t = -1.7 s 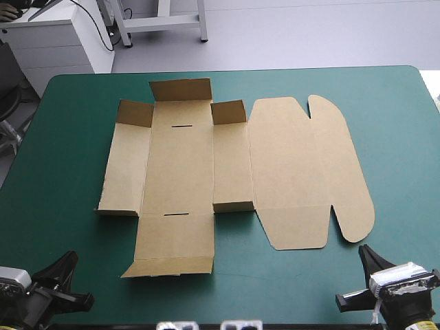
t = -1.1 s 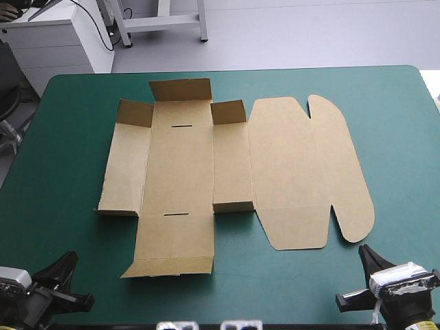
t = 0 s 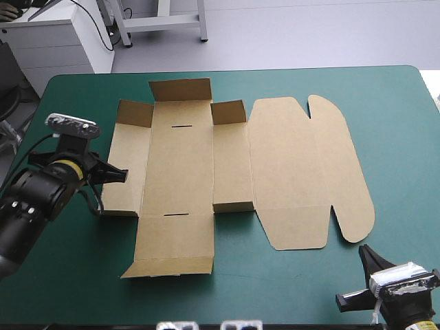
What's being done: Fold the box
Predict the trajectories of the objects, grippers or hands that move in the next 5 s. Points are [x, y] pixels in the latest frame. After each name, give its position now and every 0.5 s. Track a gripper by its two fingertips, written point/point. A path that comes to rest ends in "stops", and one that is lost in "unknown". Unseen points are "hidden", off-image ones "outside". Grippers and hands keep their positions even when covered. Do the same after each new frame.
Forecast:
brown cardboard box: [235, 176] [235, 176] [235, 176] [236, 176] [237, 176] [239, 176] [239, 166] [237, 149] [230, 171] [220, 203] [216, 205]
left gripper: [88, 155]/[92, 157] [95, 163]/[98, 165] [103, 171]/[104, 174] [111, 178]/[111, 181] [123, 179]/[122, 182] [135, 180]/[134, 184] [142, 143]/[142, 147] [146, 85]/[148, 88] [167, 94]/[169, 98] [191, 120]/[193, 124] [201, 121]/[202, 125]
right gripper: [361, 247]/[366, 245] [361, 247]/[366, 245] [361, 247]/[366, 245] [361, 247]/[366, 245] [361, 247]/[366, 245] [361, 247]/[366, 245] [361, 247]/[366, 245] [361, 247]/[366, 245] [361, 247]/[366, 245] [361, 247]/[366, 245] [369, 241]/[374, 239]

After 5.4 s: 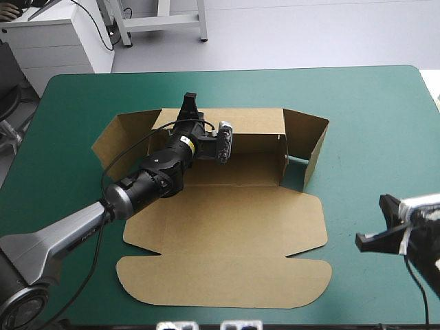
brown cardboard box: [217, 207] [217, 207] [215, 208] [215, 208] [214, 208] [212, 208] [210, 209] [208, 209] [208, 208] [210, 206] [211, 205]
left gripper: [203, 127]/[204, 131] [204, 126]/[205, 131] [203, 127]/[203, 131] [202, 127]/[203, 131] [201, 124]/[201, 128] [200, 124]/[200, 128] [199, 124]/[200, 128] [199, 123]/[200, 127] [199, 119]/[200, 123] [197, 118]/[197, 122] [195, 116]/[196, 120]
right gripper: [382, 197]/[387, 195] [377, 130]/[381, 127] [341, 108]/[344, 105] [315, 112]/[319, 110] [302, 130]/[306, 128] [291, 148]/[297, 145] [286, 155]/[296, 151] [280, 158]/[292, 154] [266, 152]/[279, 147] [262, 148]/[275, 144] [264, 143]/[272, 141]

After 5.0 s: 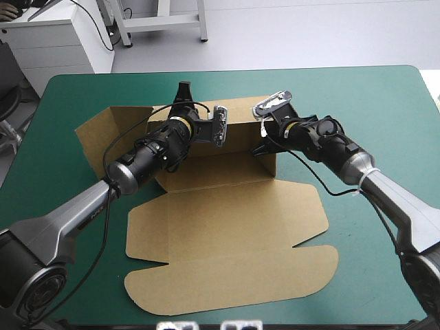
brown cardboard box: [211, 205] [211, 205] [212, 205] [219, 207] [227, 208] [240, 207] [259, 192] [262, 186] [264, 211] [263, 221] [264, 221]
left gripper: [195, 116]/[196, 120] [195, 116]/[195, 121] [195, 119]/[197, 134] [178, 111]/[182, 130] [160, 102]/[166, 125] [123, 87]/[130, 112] [78, 88]/[81, 102] [89, 139]/[93, 141] [85, 153]/[90, 155] [97, 160]/[103, 164] [103, 163]/[111, 172]
right gripper: [264, 143]/[272, 141] [267, 141]/[272, 140] [267, 141]/[272, 139] [268, 139]/[272, 137] [269, 137]/[273, 135] [281, 128]/[285, 127] [304, 108]/[308, 107] [298, 112]/[302, 111] [296, 136]/[300, 134] [293, 146]/[299, 144] [293, 143]/[300, 141]

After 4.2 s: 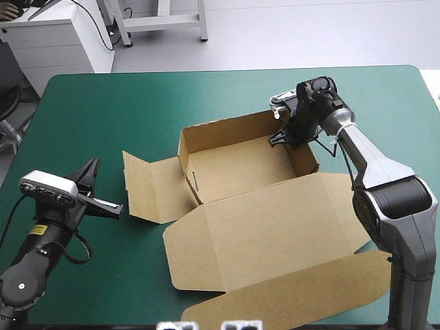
brown cardboard box: [263, 221] [263, 221] [264, 221] [265, 221] [265, 221] [264, 221] [260, 221] [269, 185] [275, 157] [270, 154] [263, 152]
left gripper: [94, 158]/[99, 160] [100, 161]/[107, 168] [106, 164]/[115, 176] [112, 168]/[122, 184] [117, 194]/[123, 203] [100, 193]/[103, 196] [80, 164]/[84, 166] [68, 153]/[72, 155] [68, 143]/[72, 145] [91, 130]/[94, 133] [114, 117]/[116, 120]
right gripper: [294, 147]/[298, 145] [293, 144]/[300, 142] [293, 142]/[301, 139] [292, 139]/[302, 136] [293, 139]/[301, 137] [293, 139]/[300, 137] [291, 139]/[296, 137] [312, 103]/[317, 102] [329, 75]/[333, 73] [330, 72]/[334, 70] [329, 69]/[334, 67]

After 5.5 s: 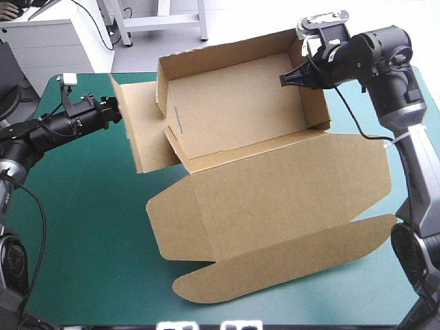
brown cardboard box: [258, 166] [260, 165] [262, 163] [261, 170] [252, 174] [247, 177] [245, 180] [250, 181] [258, 182] [253, 182] [224, 201]
left gripper: [142, 103]/[143, 107] [153, 100]/[154, 104] [153, 95]/[154, 100] [164, 106]/[165, 110] [167, 103]/[167, 108] [167, 108]/[167, 113] [166, 115]/[166, 119] [170, 117]/[170, 122] [175, 121]/[175, 126] [172, 121]/[172, 126] [159, 128]/[156, 133]
right gripper: [307, 83]/[311, 82] [298, 84]/[303, 82] [299, 83]/[303, 81] [295, 87]/[299, 85] [282, 90]/[286, 88] [274, 92]/[278, 90] [269, 94]/[273, 93] [271, 93]/[276, 92] [275, 92]/[279, 90] [274, 93]/[278, 92] [262, 119]/[267, 118]

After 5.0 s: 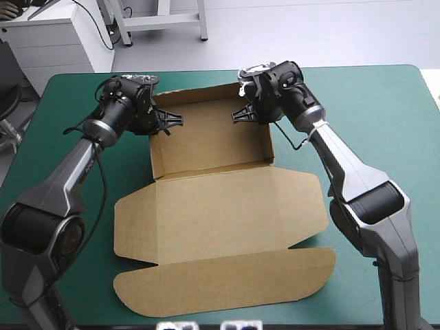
brown cardboard box: [221, 203] [220, 200] [219, 199] [221, 200] [221, 197] [219, 196] [217, 195] [217, 195] [217, 195] [217, 195] [221, 196]
left gripper: [157, 129]/[155, 133] [162, 134]/[159, 137] [166, 138]/[162, 141] [168, 141]/[164, 143] [170, 131]/[166, 133] [172, 126]/[168, 128] [173, 121]/[170, 124] [154, 102]/[151, 104] [103, 96]/[100, 99] [70, 162]/[73, 164] [64, 236]/[69, 238]
right gripper: [261, 122]/[265, 120] [261, 128]/[265, 128] [255, 135]/[267, 133] [254, 136]/[267, 134] [252, 127]/[264, 125] [253, 125]/[263, 123] [253, 123]/[261, 121] [263, 104]/[269, 103] [274, 92]/[279, 91] [266, 112]/[271, 112] [262, 136]/[267, 135]

